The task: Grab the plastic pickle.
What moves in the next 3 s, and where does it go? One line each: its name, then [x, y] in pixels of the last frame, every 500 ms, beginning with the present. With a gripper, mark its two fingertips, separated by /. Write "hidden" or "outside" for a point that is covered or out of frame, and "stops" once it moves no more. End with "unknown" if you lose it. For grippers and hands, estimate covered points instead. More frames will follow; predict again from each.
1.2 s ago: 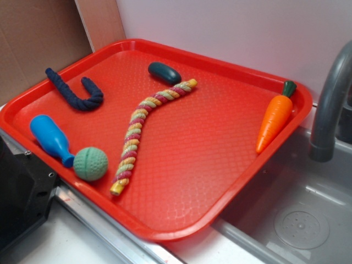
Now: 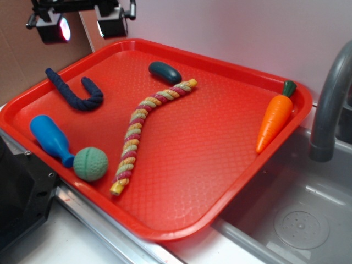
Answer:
dark green plastic pickle: [165, 73] [165, 73] [165, 73] [165, 73] [167, 71] [148, 67] [91, 21]
robot's right gripper: [68, 41]/[114, 35] [66, 35]/[112, 27] [105, 65]/[143, 54] [126, 72]/[162, 59] [155, 77]/[189, 67] [148, 82]/[173, 78] [93, 25]/[118, 24]

